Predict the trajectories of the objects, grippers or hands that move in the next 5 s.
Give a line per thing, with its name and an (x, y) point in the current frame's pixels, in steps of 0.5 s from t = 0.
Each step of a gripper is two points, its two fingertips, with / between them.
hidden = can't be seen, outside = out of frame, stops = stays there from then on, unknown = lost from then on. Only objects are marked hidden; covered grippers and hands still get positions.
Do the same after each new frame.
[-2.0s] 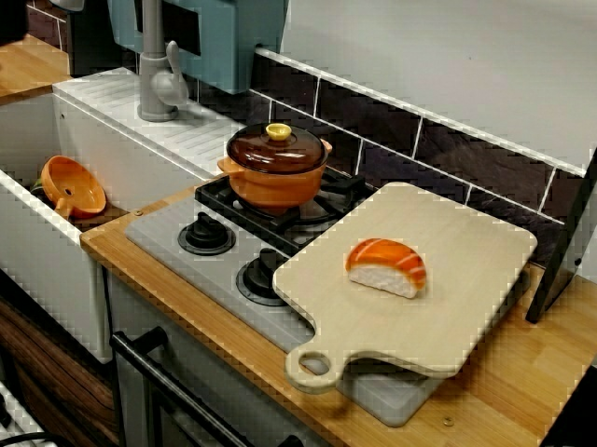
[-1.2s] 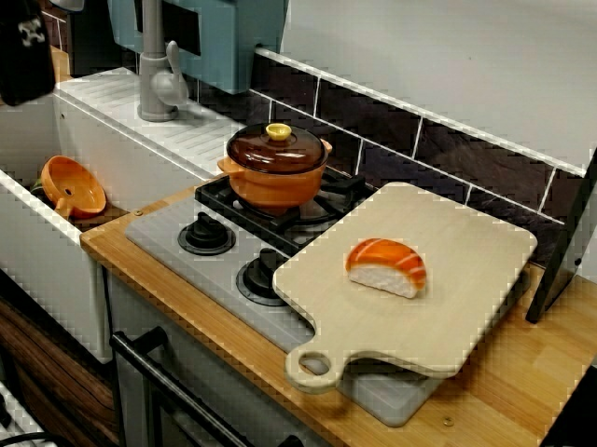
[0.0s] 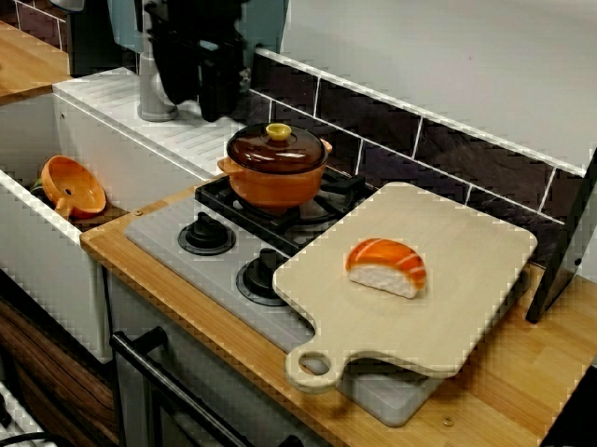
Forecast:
black robot gripper: (182, 99)/(218, 117) (220, 98)/(256, 114) (255, 102)/(291, 118) (257, 109)/(293, 124) (257, 112)/(293, 128) (257, 114)/(293, 129) (257, 116)/(294, 131) (261, 120)/(297, 134) (263, 120)/(299, 135) (262, 122)/(299, 137) (262, 126)/(298, 140)

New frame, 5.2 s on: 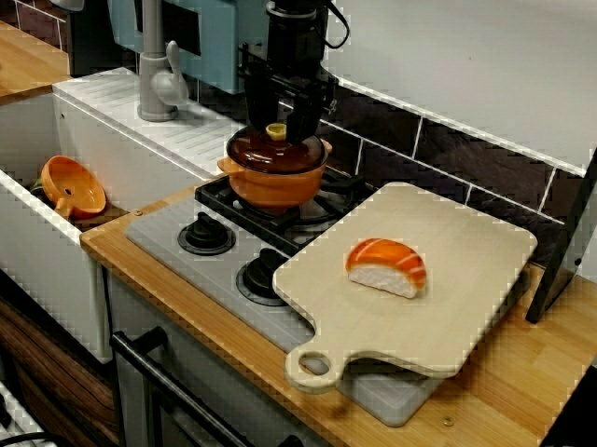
glass lid with yellow knob: (277, 148) (272, 150) (264, 154) (278, 143) (291, 133) (324, 160) (355, 178) (386, 195) (401, 209) (404, 219) (405, 222)
orange pot with two handles: (275, 170) (271, 172) (263, 175) stops
black robot gripper: (261, 128)/(298, 142) (257, 131)/(288, 144) (252, 136)/(276, 146) (263, 126)/(289, 136) (274, 115)/(301, 126) (308, 141)/(335, 152) (340, 160)/(368, 171) (371, 177)/(399, 188) (387, 190)/(415, 202) (391, 201)/(419, 213) (393, 203)/(421, 216)

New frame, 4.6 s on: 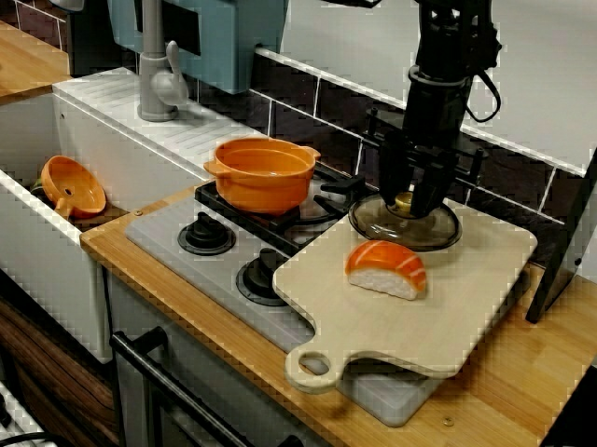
black robot gripper: (392, 202)/(420, 214) (393, 204)/(422, 216) (382, 202)/(420, 218) (354, 185)/(409, 208) (323, 146)/(378, 167) (320, 157)/(361, 185) (328, 162)/(354, 195) (336, 167)/(348, 205) (342, 175)/(348, 216) (355, 196)/(362, 239) (373, 233)/(382, 277)

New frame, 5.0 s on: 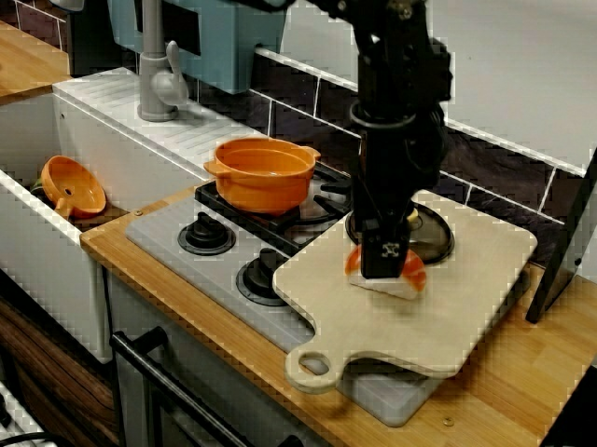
toy salmon sushi: (386, 269) (386, 269) (387, 266) (387, 265) (387, 265) (377, 239) (368, 213) (344, 182) (318, 150) (296, 141) (279, 135)
black robot gripper: (373, 233)/(382, 277) (379, 238)/(391, 282) (375, 237)/(392, 279) (371, 242)/(390, 283) (368, 251)/(388, 291) (352, 232)/(373, 265) (337, 212)/(357, 239) (313, 183)/(337, 207) (286, 152)/(315, 175) (265, 143)/(295, 165) (248, 137)/(278, 159)

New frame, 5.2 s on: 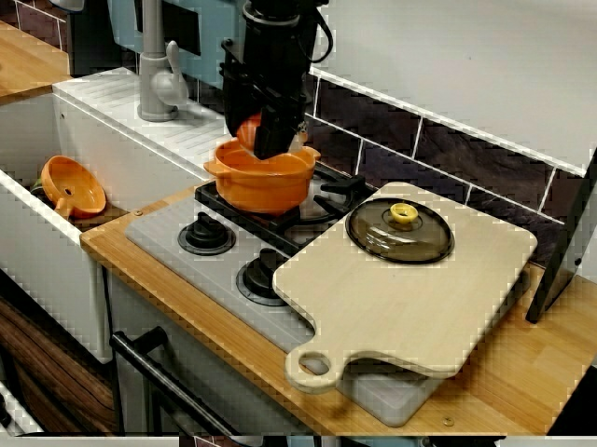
toy salmon sushi: (271, 132) (270, 127) (262, 153) (258, 164) (258, 164) (258, 164) (258, 164) (258, 164) (258, 164) (257, 163) (251, 161)
black robot gripper: (241, 135)/(271, 156) (240, 124)/(273, 145) (236, 120)/(274, 145) (230, 125)/(270, 153) (227, 127)/(266, 156) (236, 129)/(267, 158) (247, 139)/(273, 169) (255, 151)/(279, 181) (264, 164)/(285, 193) (267, 170)/(288, 198) (264, 175)/(276, 199)

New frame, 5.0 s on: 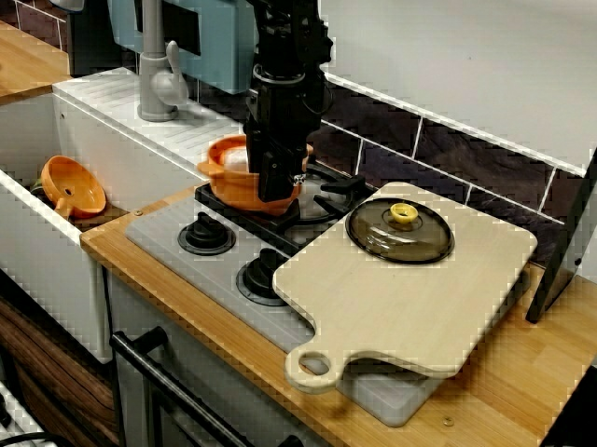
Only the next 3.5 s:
orange pot with two handles: (256, 174) (247, 162) (251, 136) (256, 110) (265, 103) (279, 117) (287, 132) (296, 148)
toy salmon sushi: (251, 161) (241, 151) (245, 126) (249, 101) (258, 94) (273, 107) (282, 122) (290, 138)
black robot gripper: (264, 175)/(276, 199) (263, 163)/(271, 184) (267, 136)/(276, 156) (271, 108)/(281, 128) (281, 101)/(291, 121) (297, 117)/(307, 137) (306, 134)/(315, 153) (314, 151)/(323, 170)

